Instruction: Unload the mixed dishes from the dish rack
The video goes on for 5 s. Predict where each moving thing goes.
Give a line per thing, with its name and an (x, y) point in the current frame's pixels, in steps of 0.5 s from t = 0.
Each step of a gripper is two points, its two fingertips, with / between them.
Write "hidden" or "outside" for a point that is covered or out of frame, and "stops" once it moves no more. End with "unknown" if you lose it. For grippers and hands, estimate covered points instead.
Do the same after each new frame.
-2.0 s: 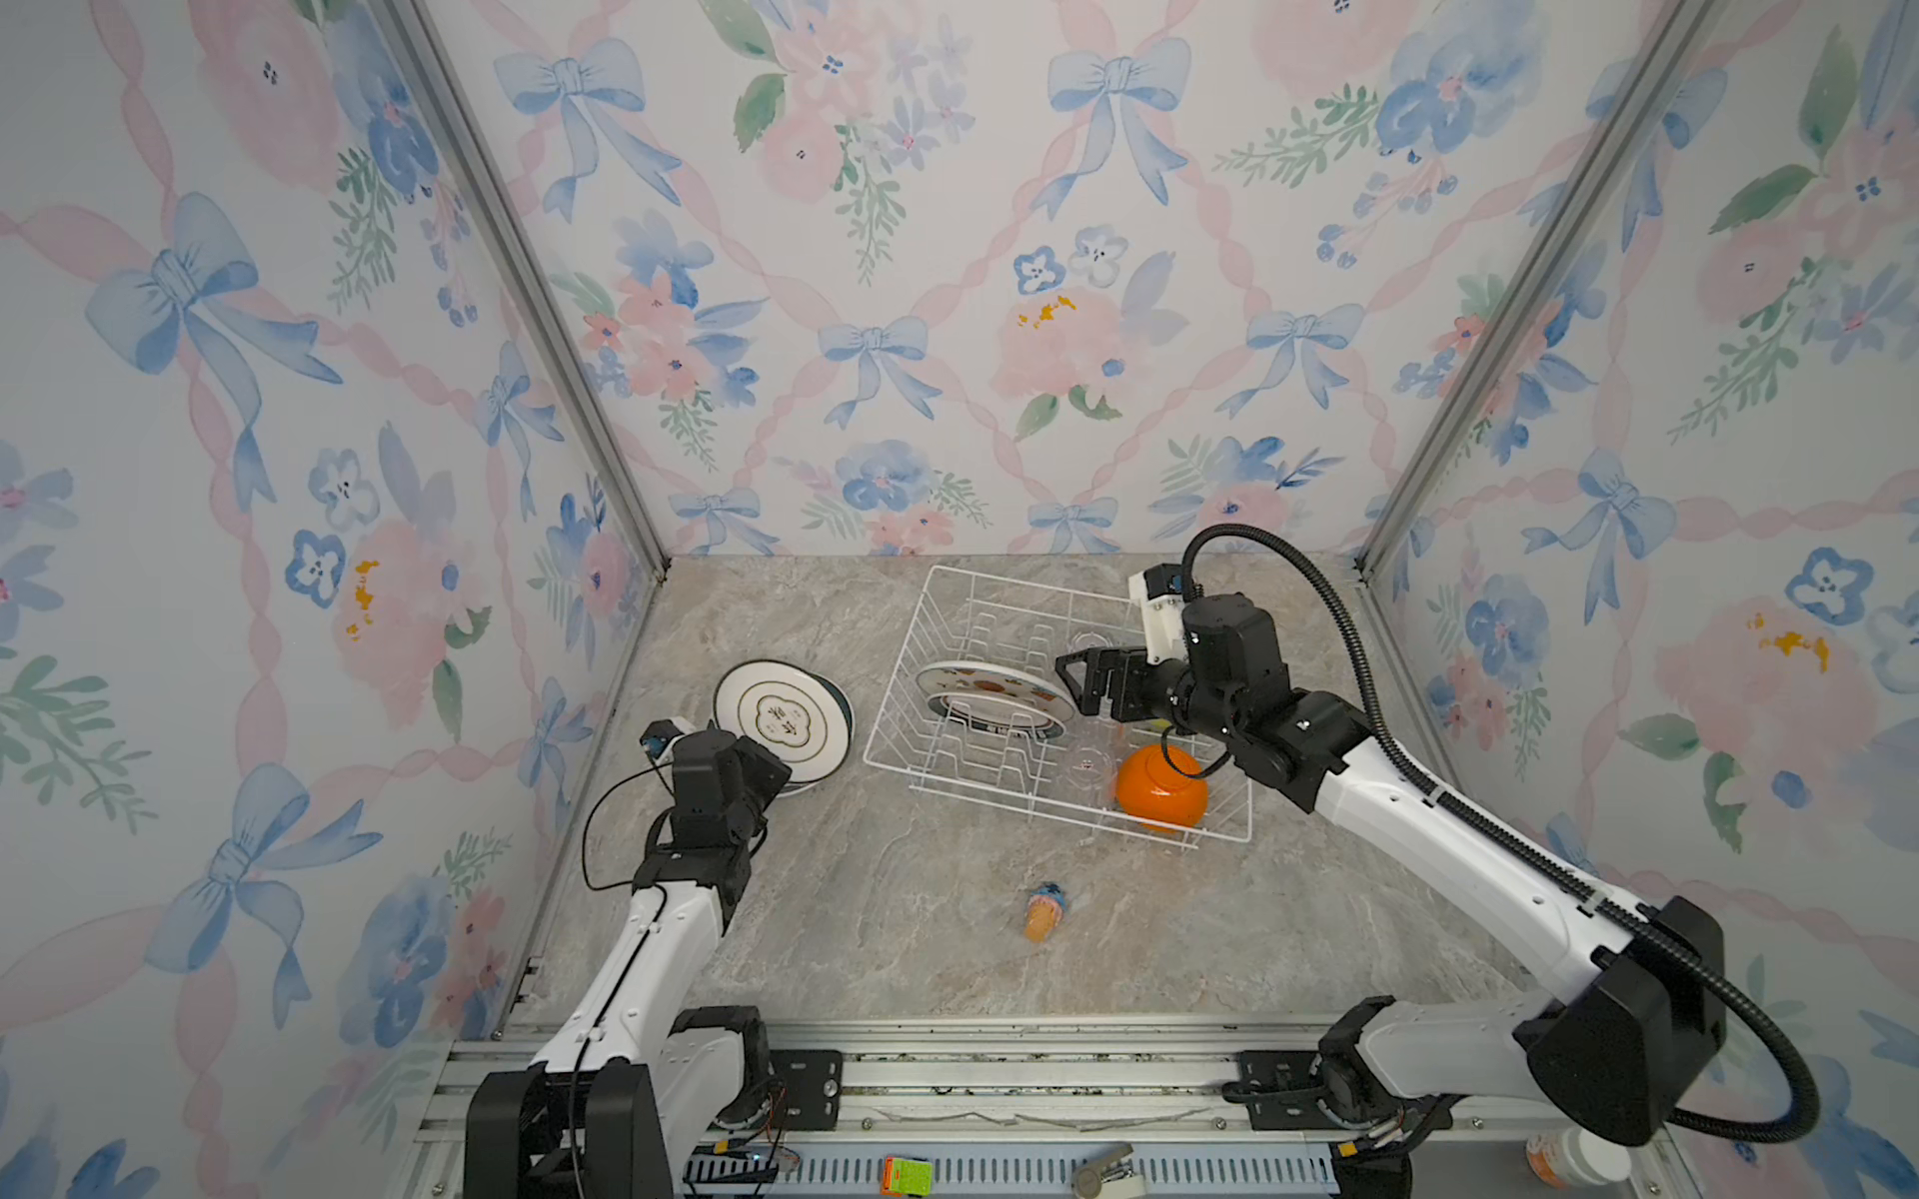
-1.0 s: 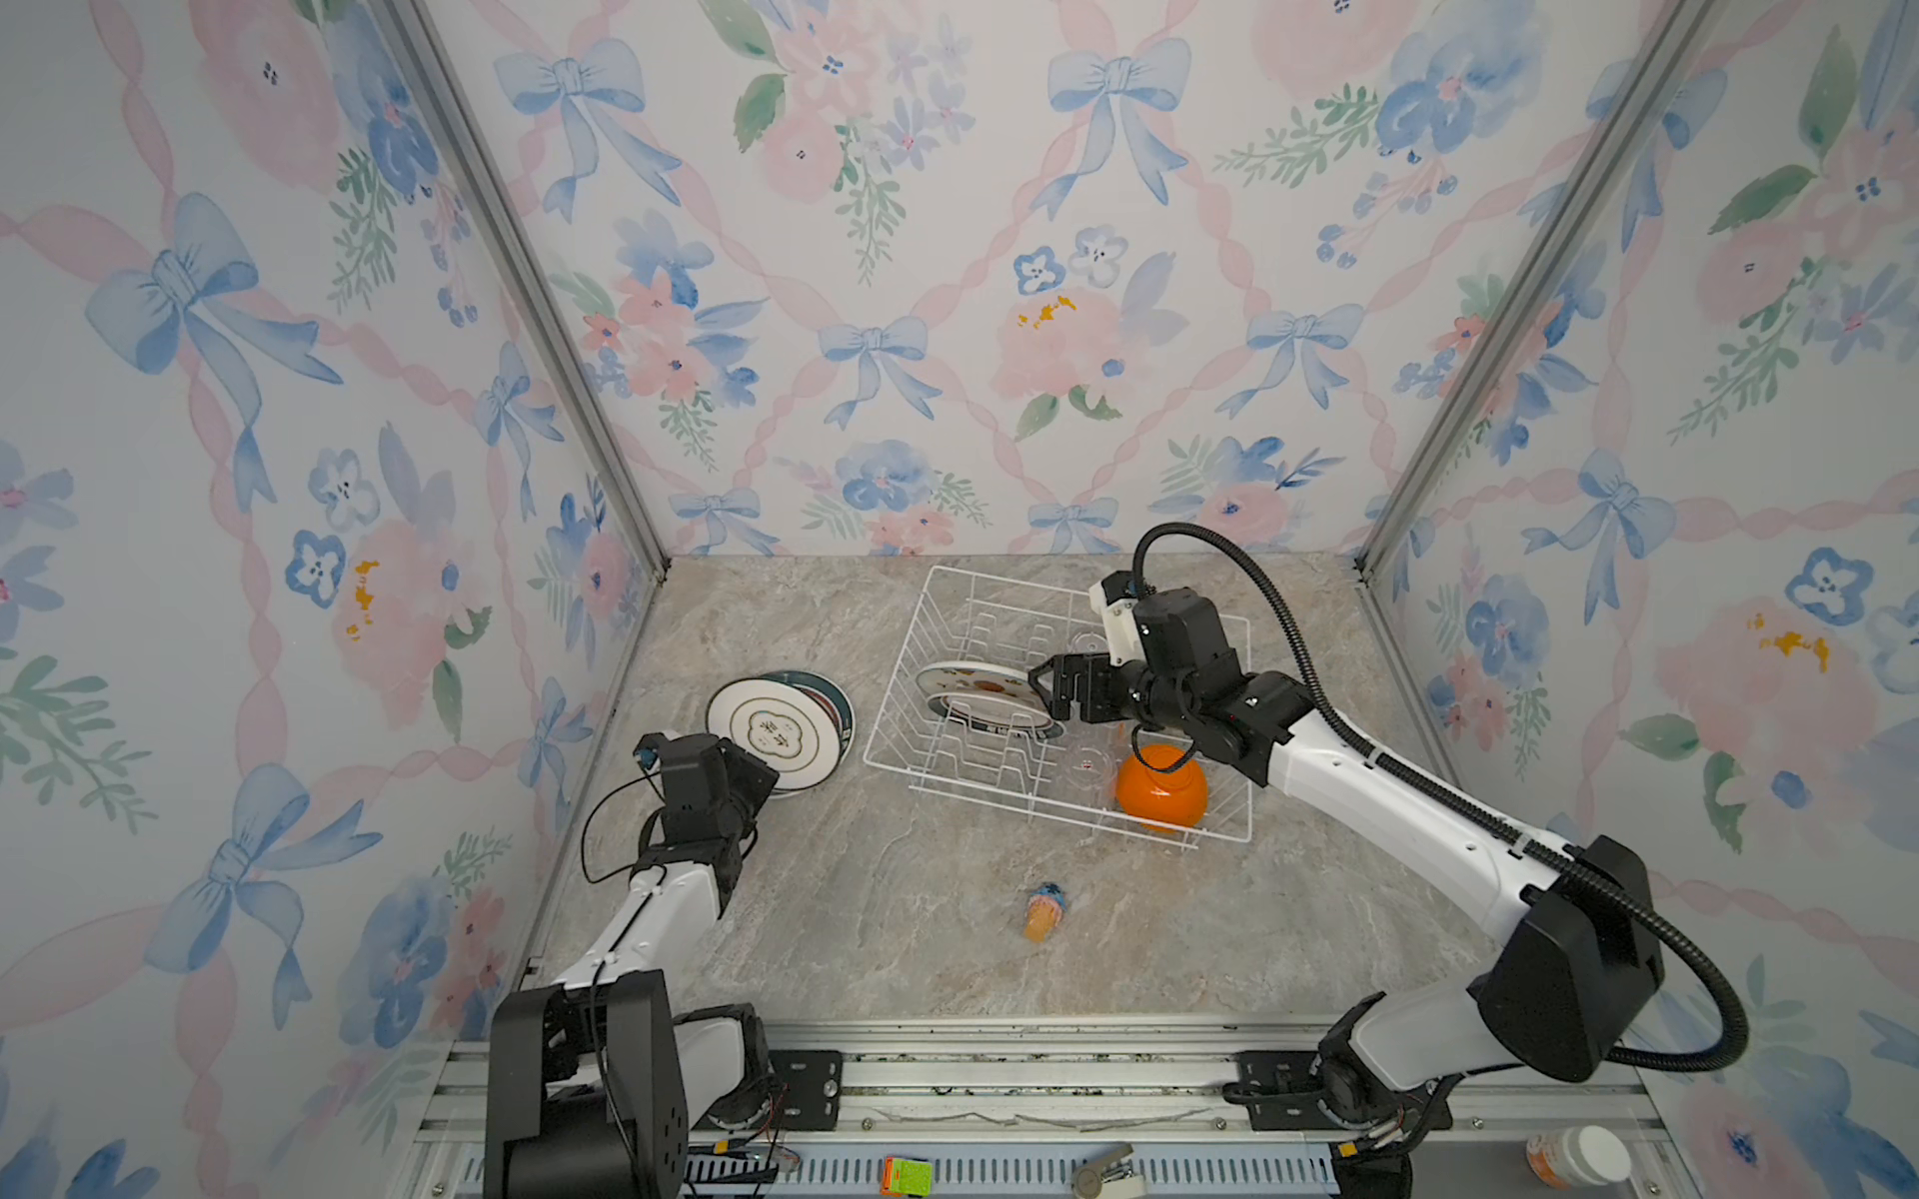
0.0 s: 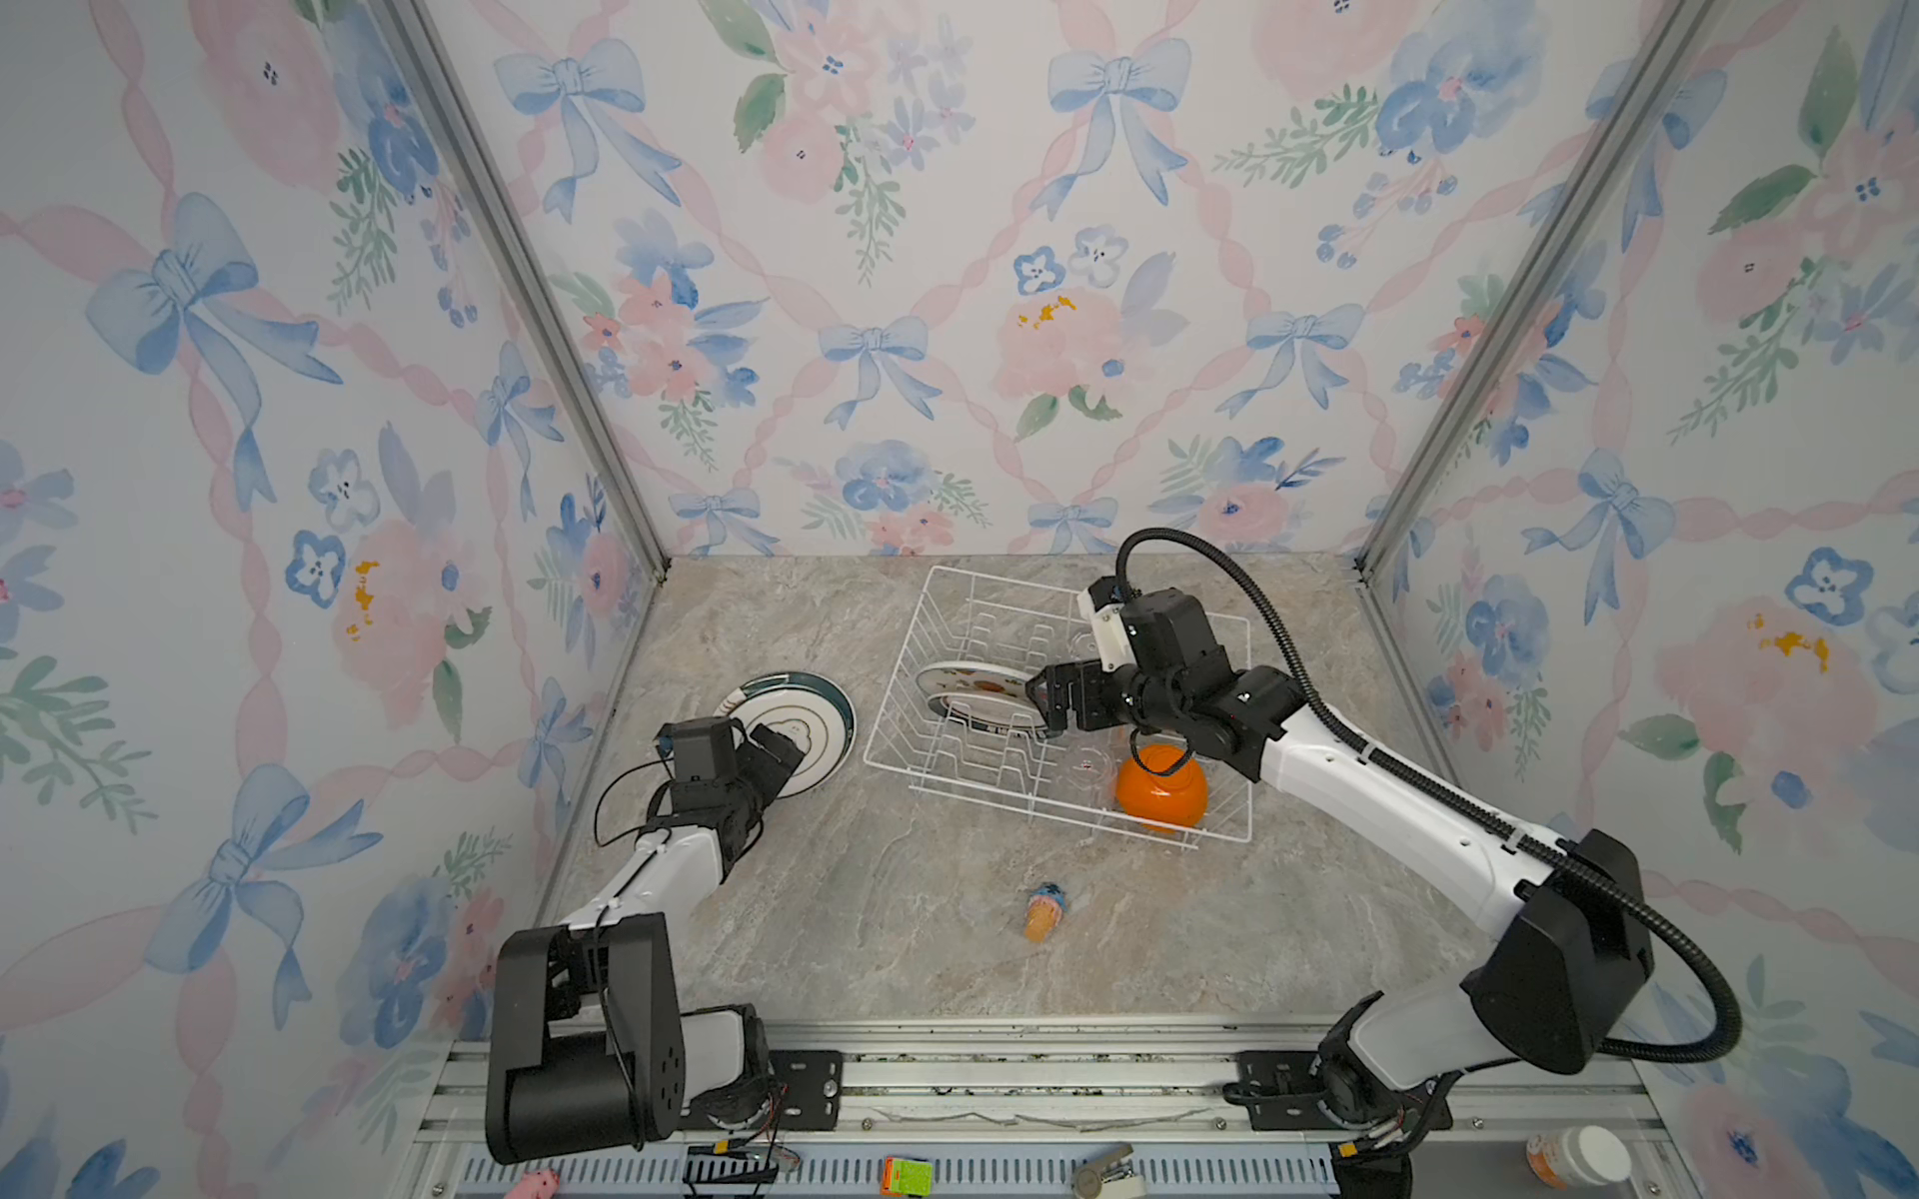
plate with green and red rim: (993, 713) (993, 713) (993, 713) (993, 713) (994, 708) (989, 695) (988, 675) (987, 652) (985, 616) (976, 597) (955, 597)
robot's left gripper: (747, 801)/(788, 743) (730, 791)/(782, 736) (746, 779)/(799, 727) (770, 764)/(824, 716) (782, 758)/(836, 713) (784, 758)/(839, 713) (789, 760)/(843, 716) (800, 760)/(856, 718) (813, 744)/(869, 704) (829, 707)/(883, 672) (830, 676)/(883, 644)
robot's right gripper: (1027, 690)/(1093, 679) (1014, 717)/(1081, 686) (1007, 729)/(1058, 698) (992, 728)/(1034, 701) (1014, 716)/(1030, 702) (1028, 704)/(1031, 700) (1032, 686)/(1036, 683) (1039, 671)/(1043, 668) (1047, 643)/(1051, 641) (1024, 629)/(1028, 629) (1000, 636)/(1003, 636)

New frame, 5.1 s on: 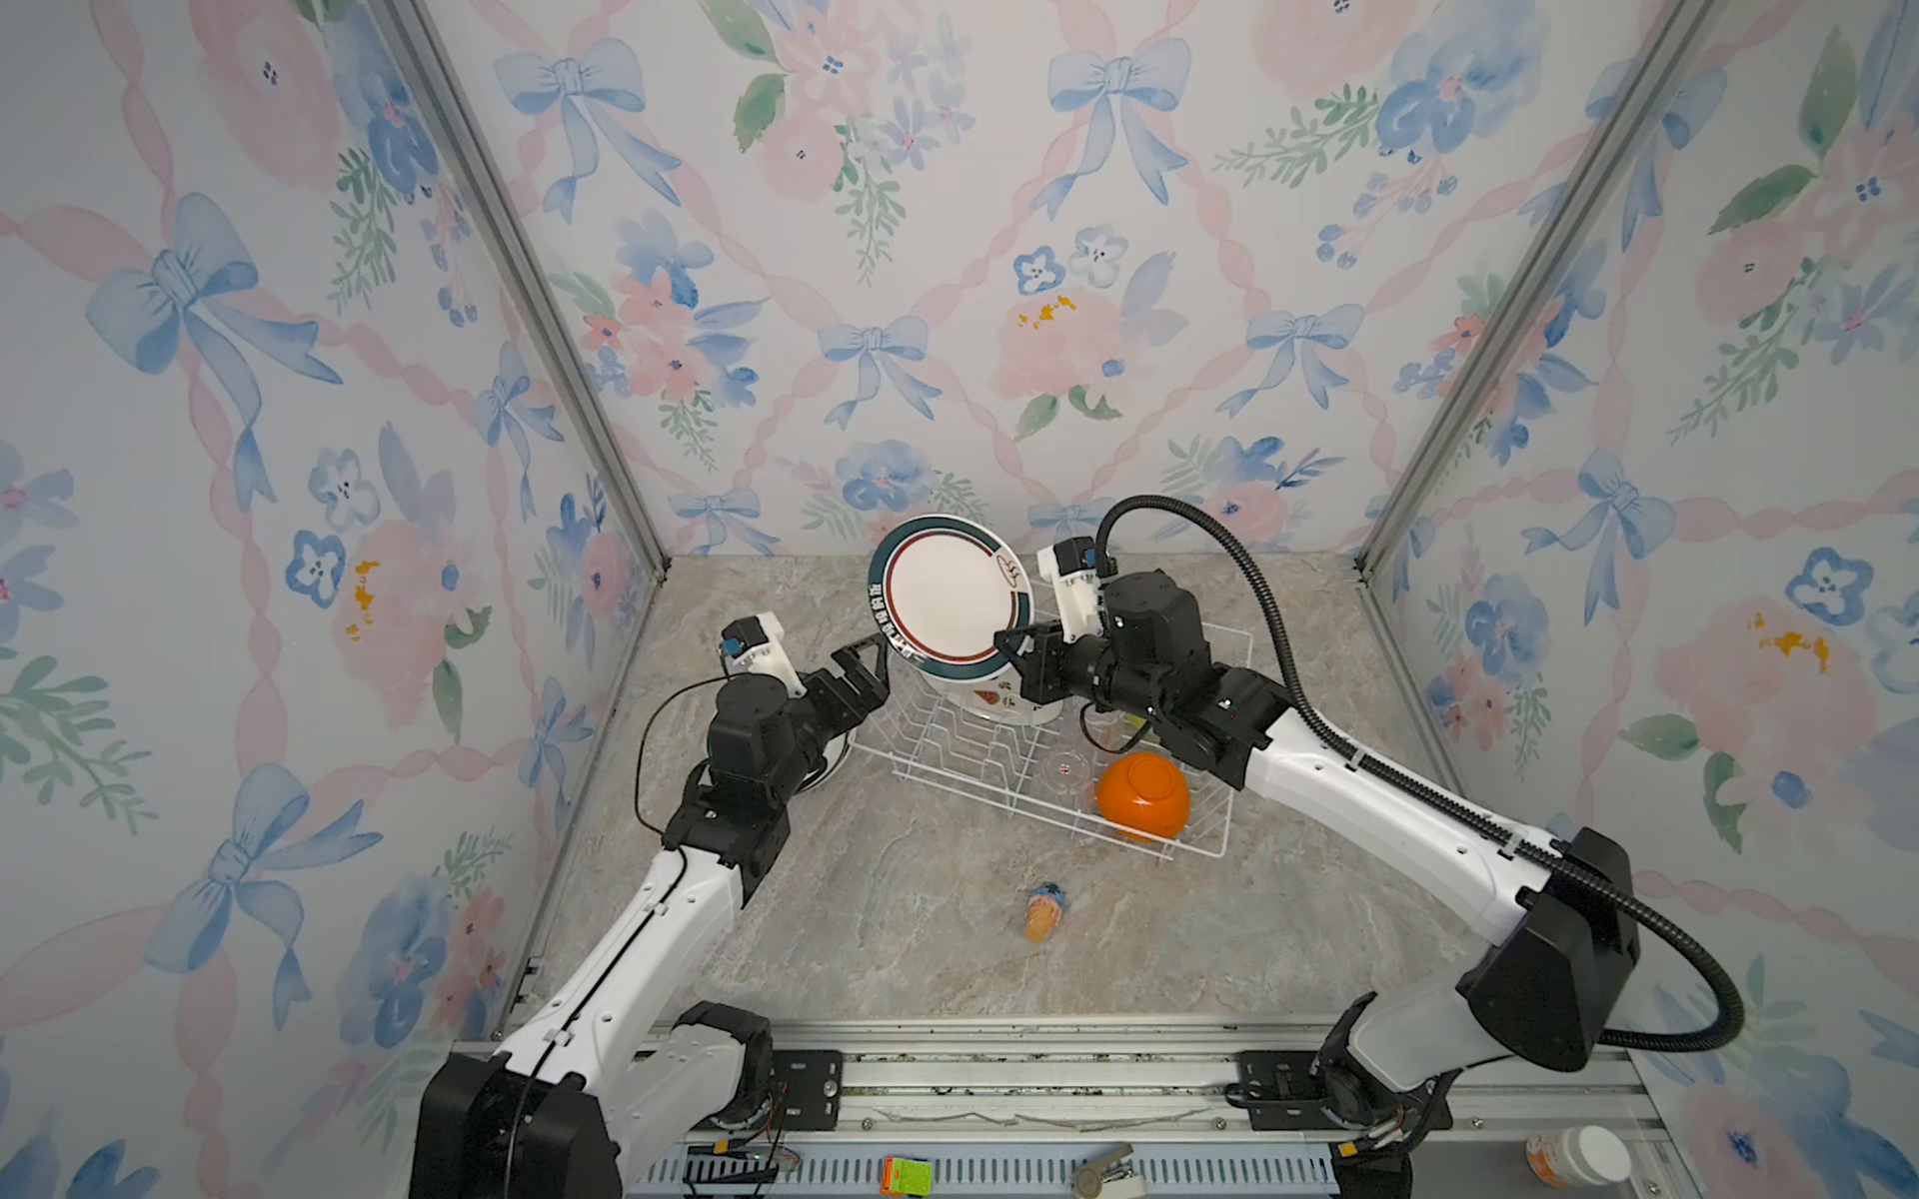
plate with green and red rim: (950, 597) (941, 585) (928, 575) (914, 565) (893, 559) (847, 565) (801, 571) (751, 592) (742, 668) (758, 718) (773, 739)
robot's left gripper: (830, 672)/(883, 640) (850, 663)/(898, 631) (877, 638)/(915, 616) (887, 622)/(913, 609) (897, 617)/(912, 608) (901, 598)/(902, 597) (868, 611)/(870, 609) (747, 641)/(749, 638) (727, 716)/(729, 714) (748, 768)/(750, 765) (763, 786)/(765, 784)
robot's right gripper: (997, 637)/(1001, 636) (987, 625)/(991, 624) (967, 614)/(970, 614) (952, 608)/(955, 609) (932, 614)/(935, 614) (928, 603)/(942, 607) (915, 619)/(966, 624) (956, 632)/(1021, 622) (984, 655)/(1053, 642) (993, 664)/(1063, 650) (994, 676)/(1065, 660)

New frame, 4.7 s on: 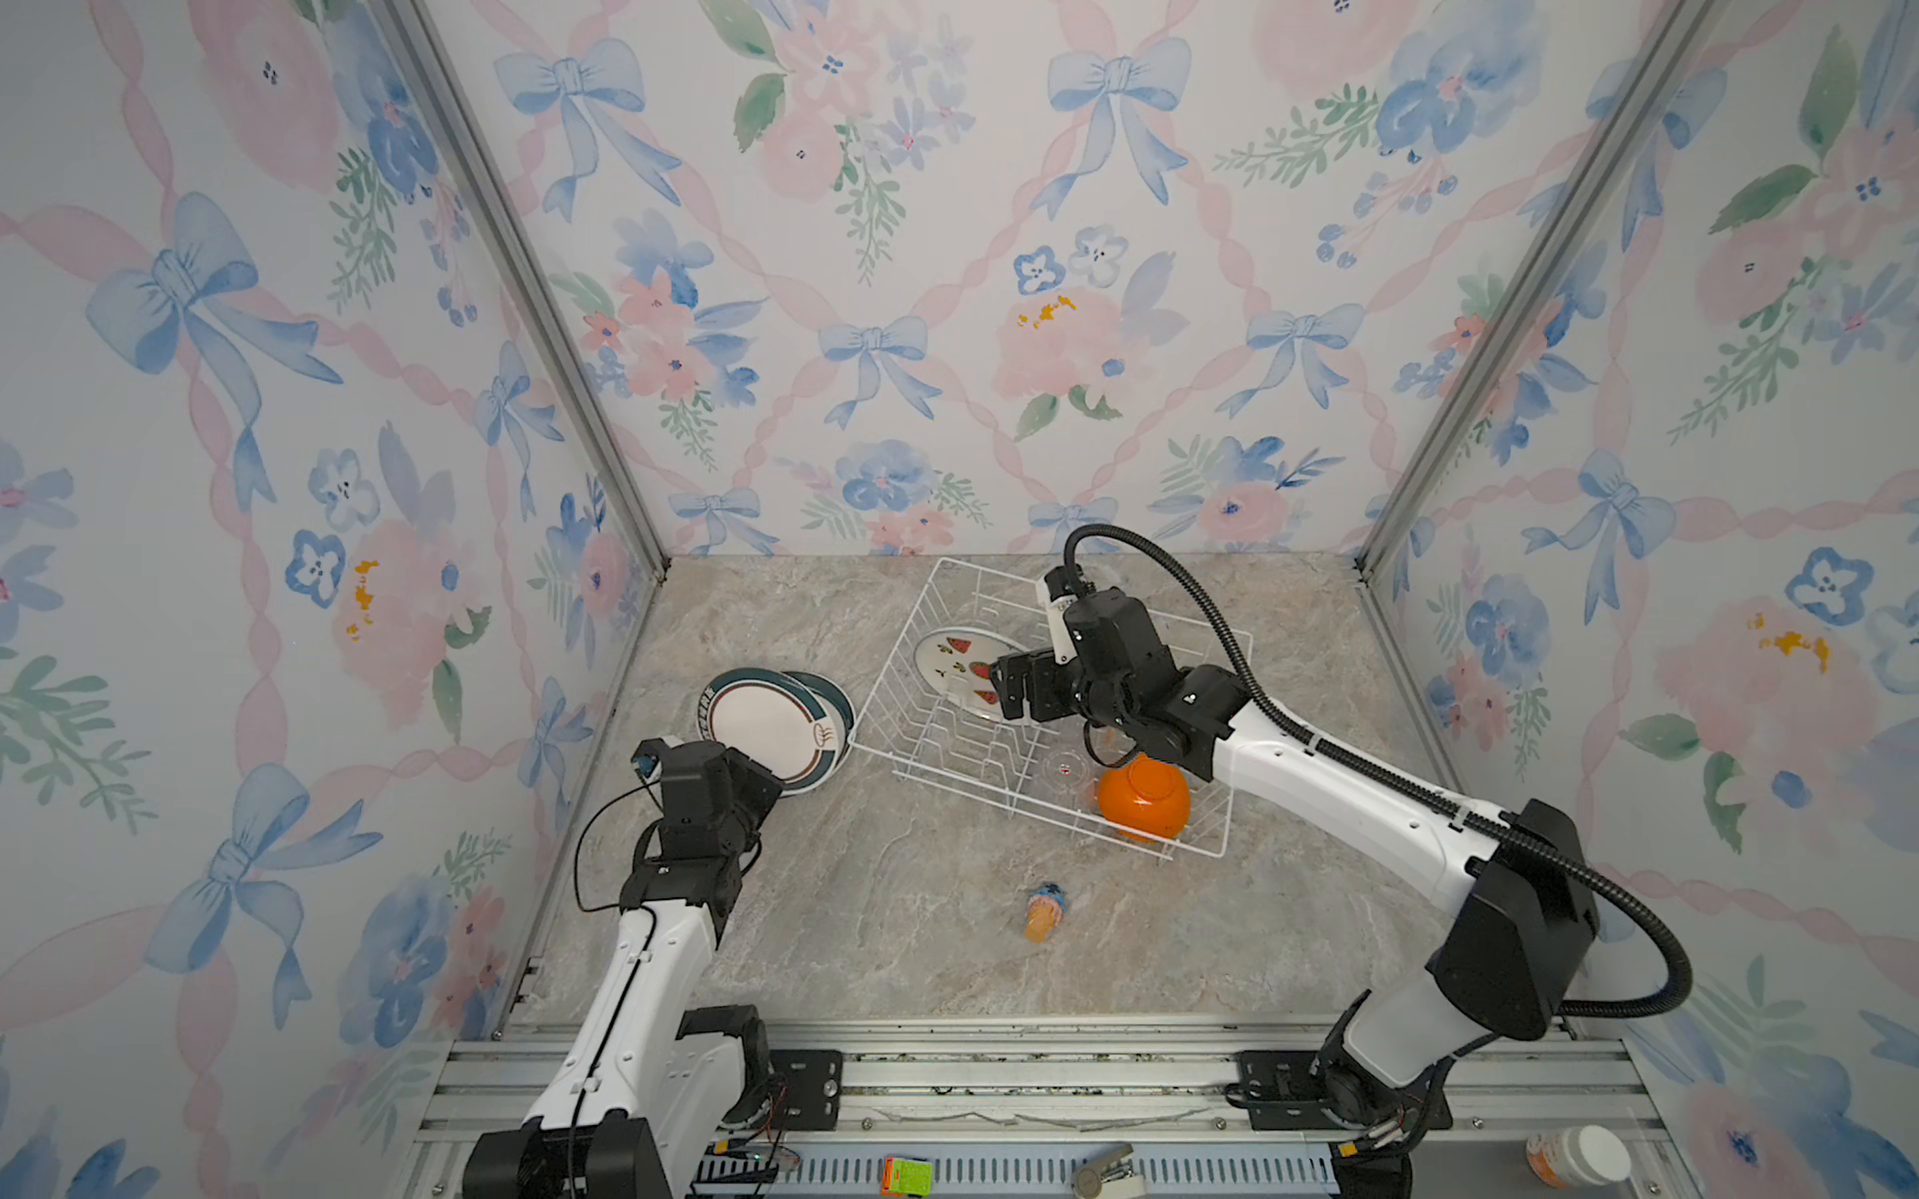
robot's left gripper: (757, 773)/(759, 770) (764, 789)/(765, 786) (766, 787)/(768, 784) (762, 788)/(769, 778) (757, 798)/(774, 768) (755, 824)/(791, 762) (757, 809)/(794, 750) (763, 806)/(803, 750) (762, 792)/(802, 737) (761, 782)/(802, 728) (765, 773)/(806, 720)

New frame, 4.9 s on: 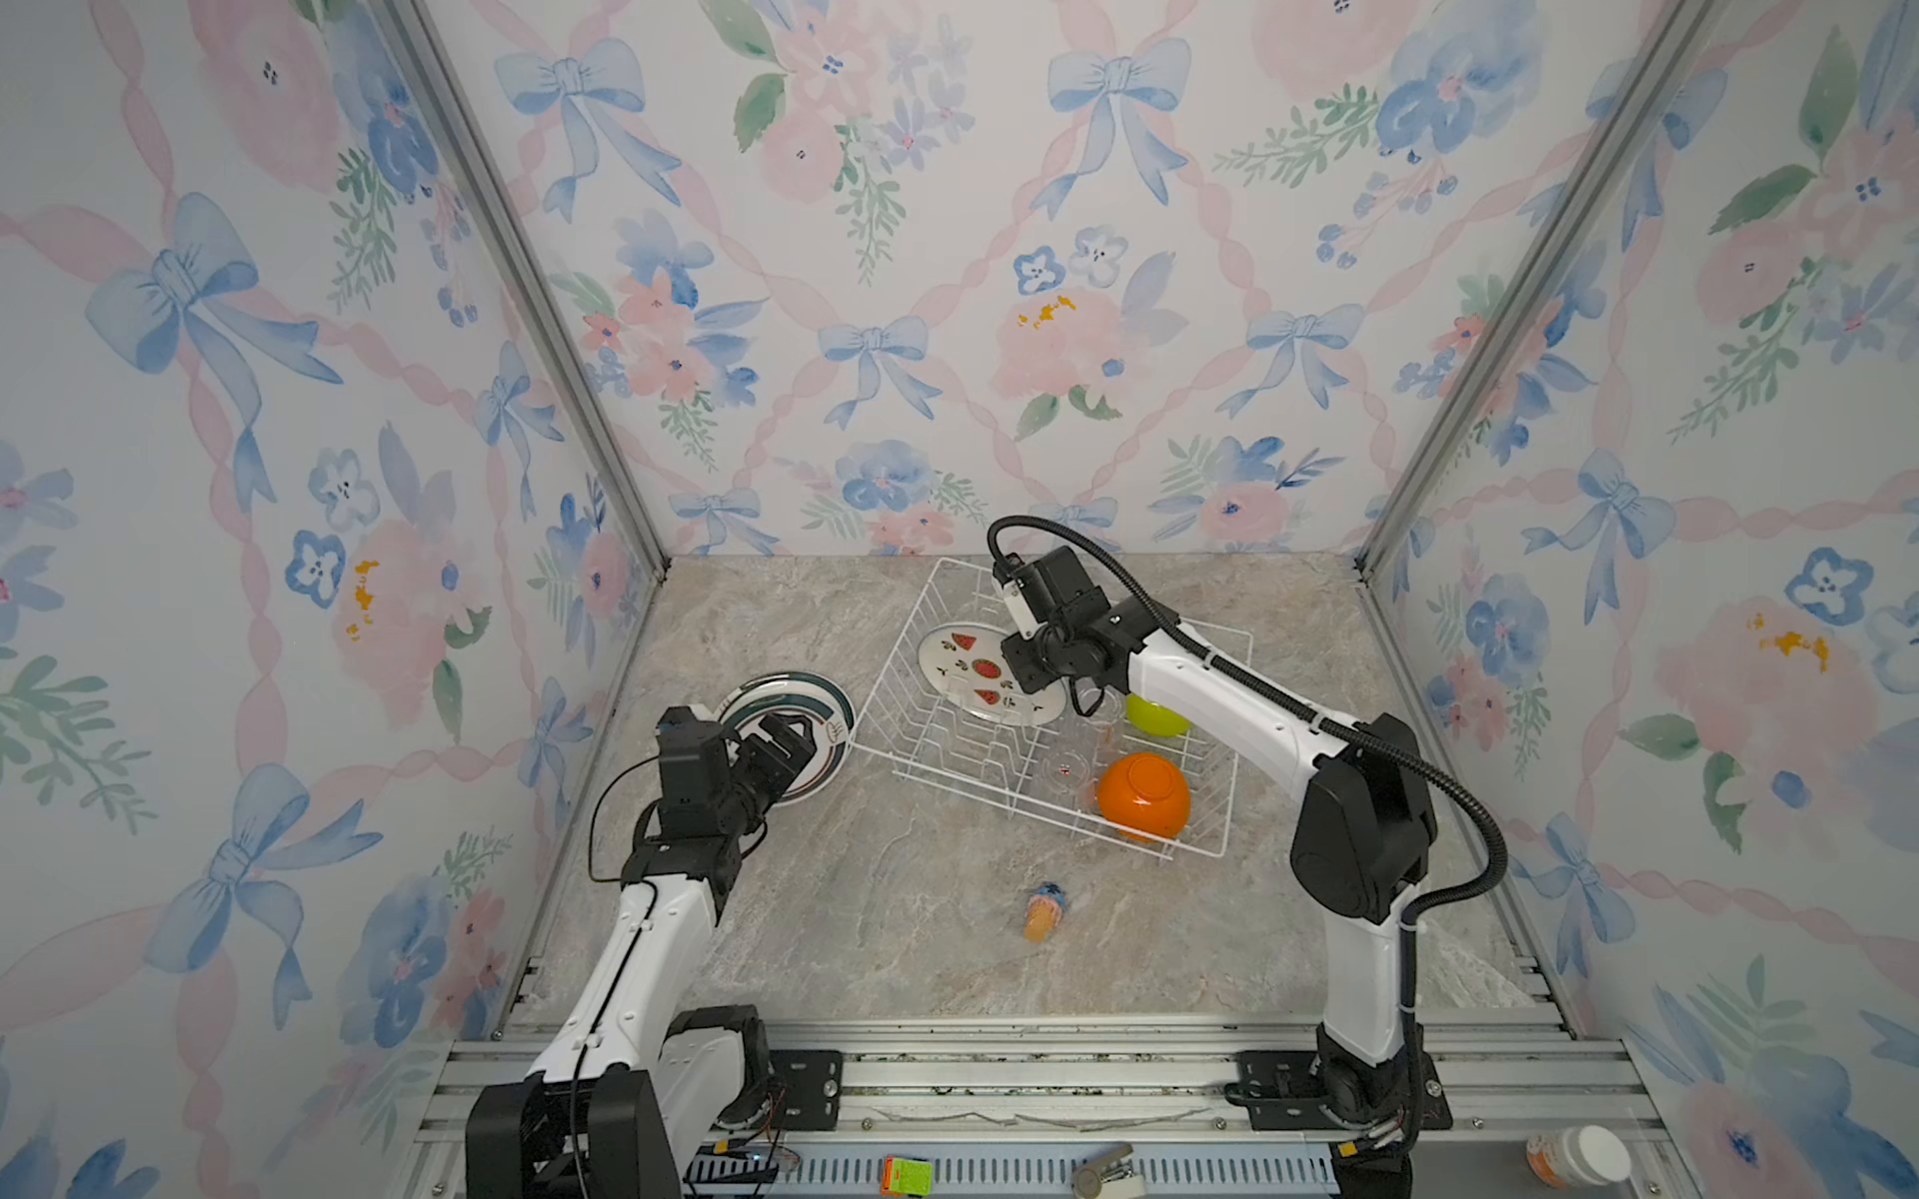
watermelon pattern plate: (989, 674) (996, 666) (1002, 647) (1022, 629) (1061, 605) (1079, 576) (1065, 549) (1050, 529) (1035, 523) (1014, 527) (928, 560)
robot's left gripper: (766, 775)/(806, 722) (766, 761)/(807, 708) (768, 748)/(810, 697) (808, 717)/(855, 669) (864, 678)/(919, 639) (898, 648)/(945, 616) (939, 616)/(970, 593) (967, 596)/(993, 577) (982, 589)/(995, 577) (977, 572)/(979, 569) (890, 594)/(893, 590)
robot's right gripper: (1011, 658)/(1039, 643) (1027, 662)/(1033, 656) (1039, 647)/(1045, 641) (1063, 626)/(1070, 621) (1106, 627)/(1114, 626) (1118, 611)/(1126, 613) (1113, 566)/(1118, 570) (1072, 573)/(1075, 578) (1048, 580)/(1051, 584) (1029, 570)/(1049, 592) (1027, 593)/(1081, 605)

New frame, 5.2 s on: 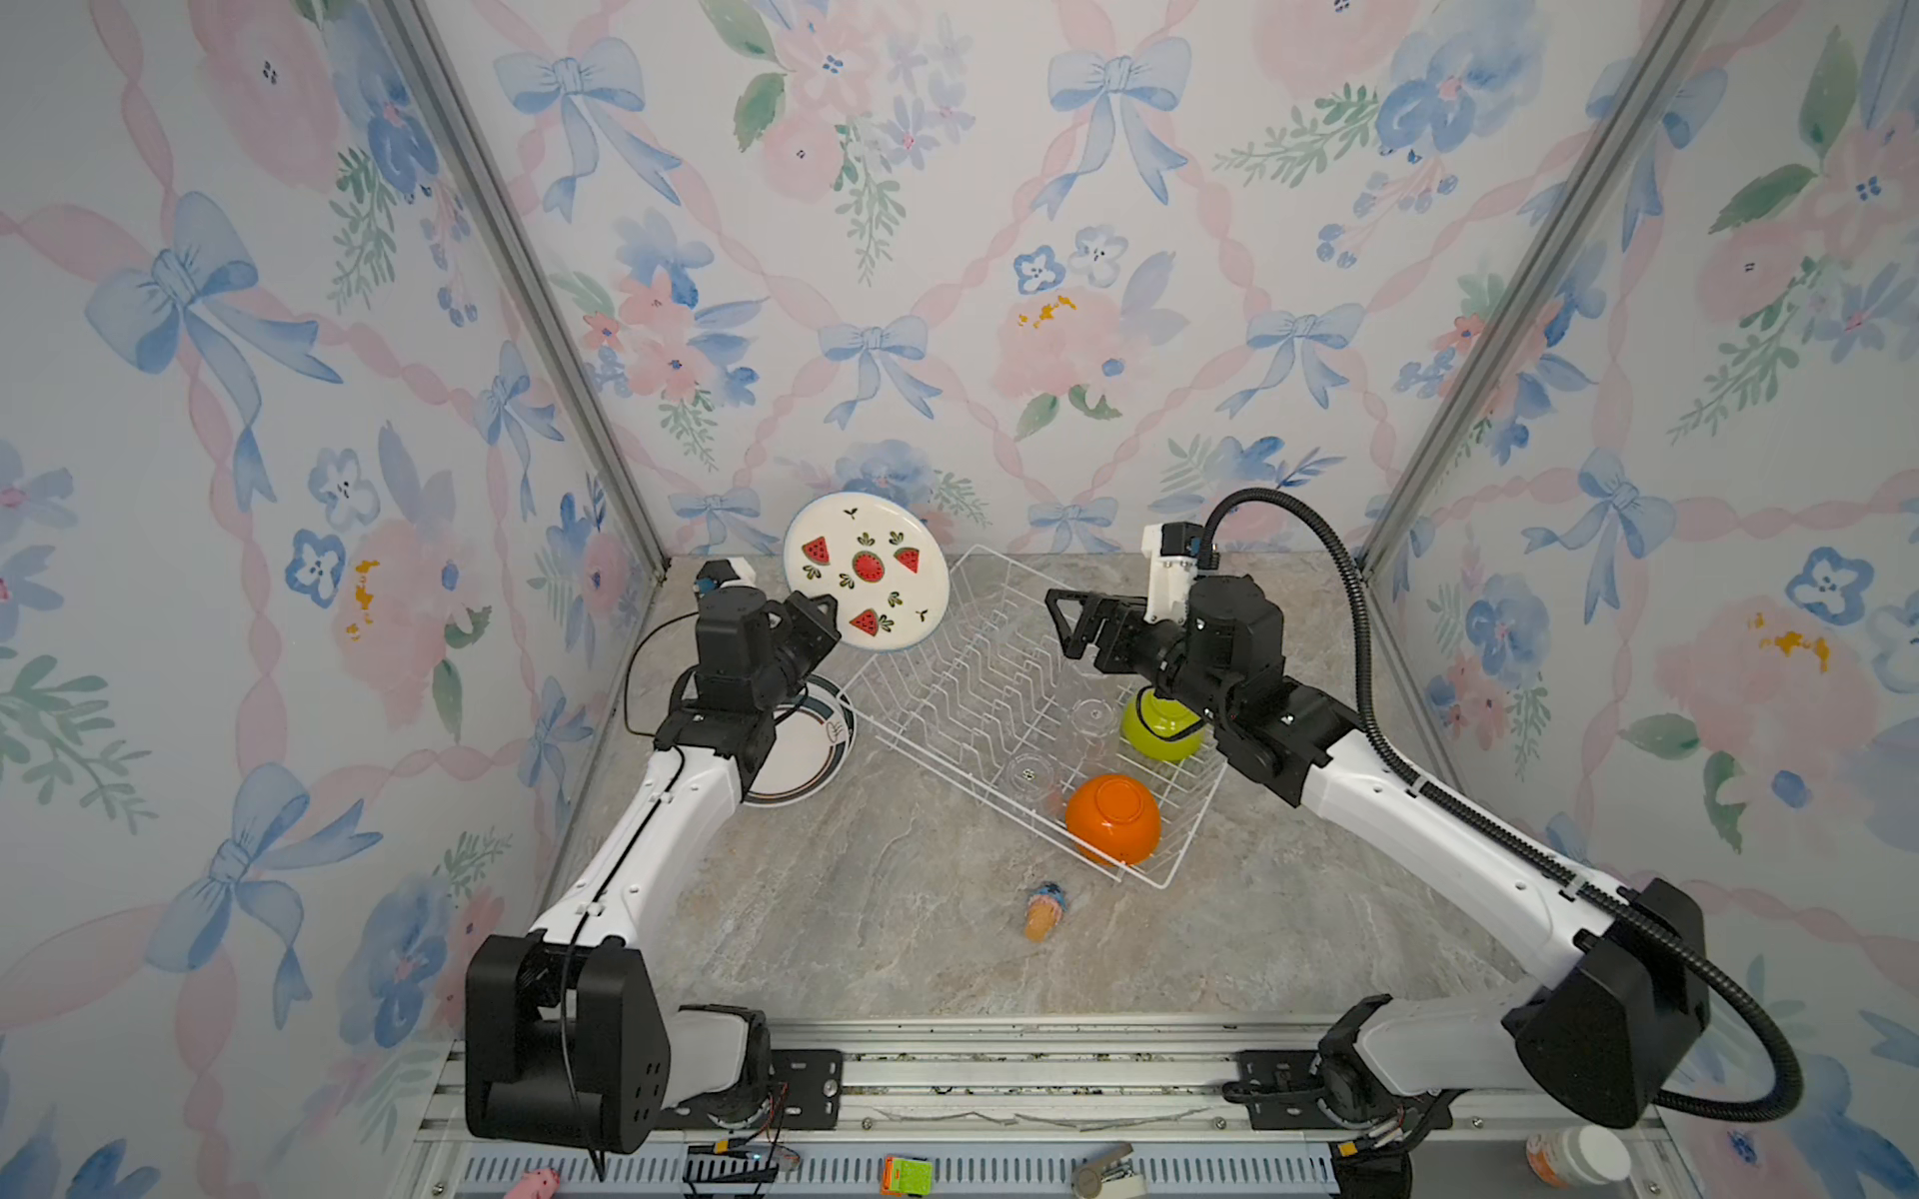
watermelon pattern plate: (867, 570) (757, 652) (768, 725) (779, 732) stops
robot's left gripper: (829, 607)/(832, 603) (713, 694)/(717, 689) (740, 758)/(743, 753) (748, 763)/(750, 757) (745, 760)/(750, 749) (730, 783)/(761, 726) (733, 782)/(769, 718) (738, 716)/(785, 661) (792, 685)/(846, 642) (833, 658)/(887, 620) (840, 657)/(893, 620)
robot's right gripper: (1050, 595)/(1111, 601) (1091, 606)/(1156, 612) (1102, 623)/(1170, 630) (1099, 633)/(1166, 641) (1093, 632)/(1163, 639) (1089, 638)/(1160, 642) (1101, 644)/(1176, 648) (1169, 700)/(1250, 711) (1141, 702)/(1216, 716) (1066, 695)/(1137, 702) (1057, 722)/(1125, 724)

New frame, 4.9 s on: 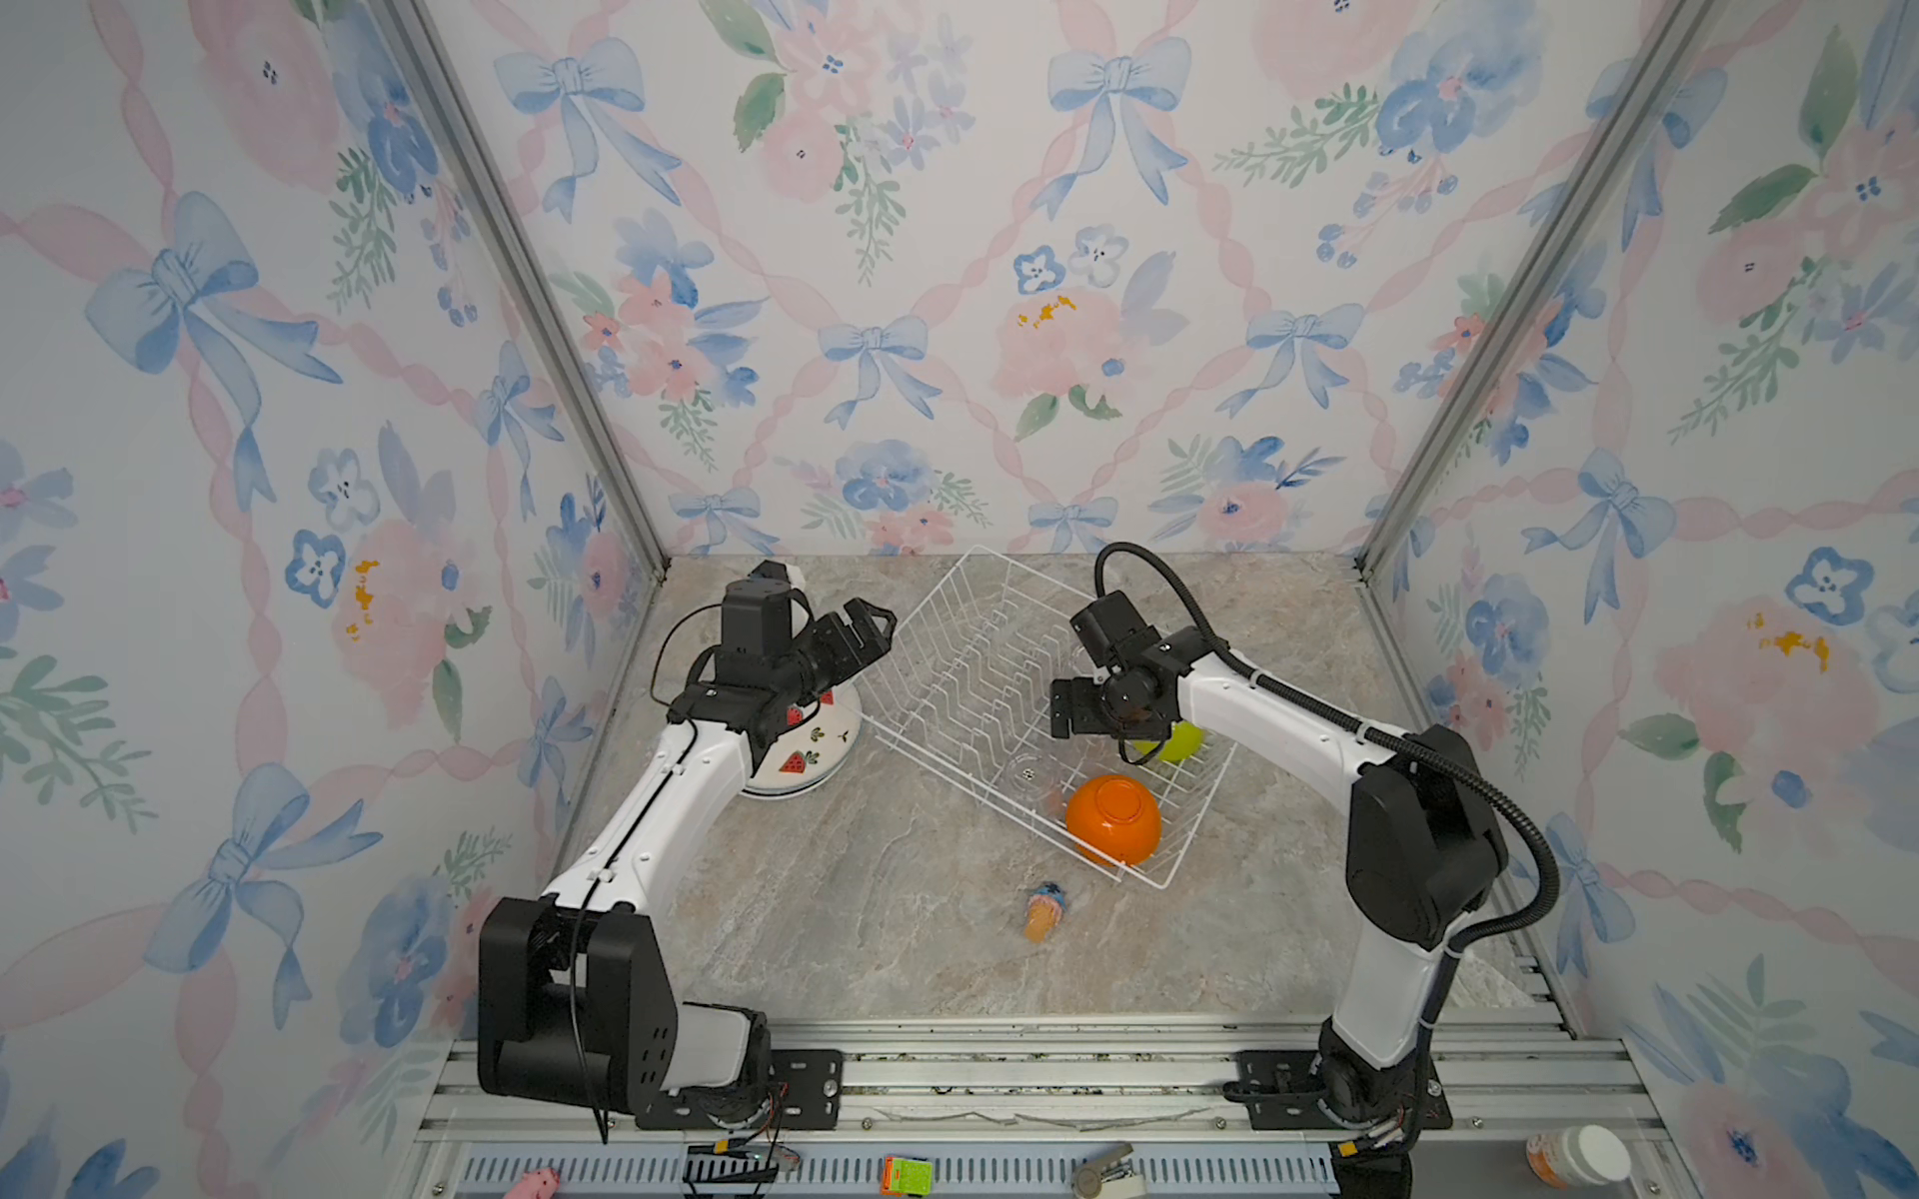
clear drinking glass: (1091, 722) (1083, 722) (1083, 667) (1083, 612) (1083, 558) (1067, 549) (1052, 540) (1046, 542) (1041, 543) (984, 549) (854, 579)
robot's left gripper: (840, 656)/(892, 619) (849, 657)/(902, 621) (867, 658)/(920, 623) (894, 608)/(943, 582) (942, 605)/(983, 594) (985, 594)/(1019, 592) (1027, 576)/(1054, 582) (1043, 567)/(1062, 574) (1056, 566)/(1058, 567) (1016, 571)/(1018, 570) (856, 570)/(859, 568)
robot's right gripper: (1055, 722)/(1125, 724) (1068, 720)/(1120, 721) (1073, 701)/(1124, 706) (1090, 624)/(1137, 641) (1086, 547)/(1122, 574) (1063, 536)/(1092, 565) (1058, 525)/(1083, 556) (1050, 524)/(1073, 556) (1048, 517)/(1067, 554) (1078, 540)/(1106, 585) (1106, 569)/(1148, 605)

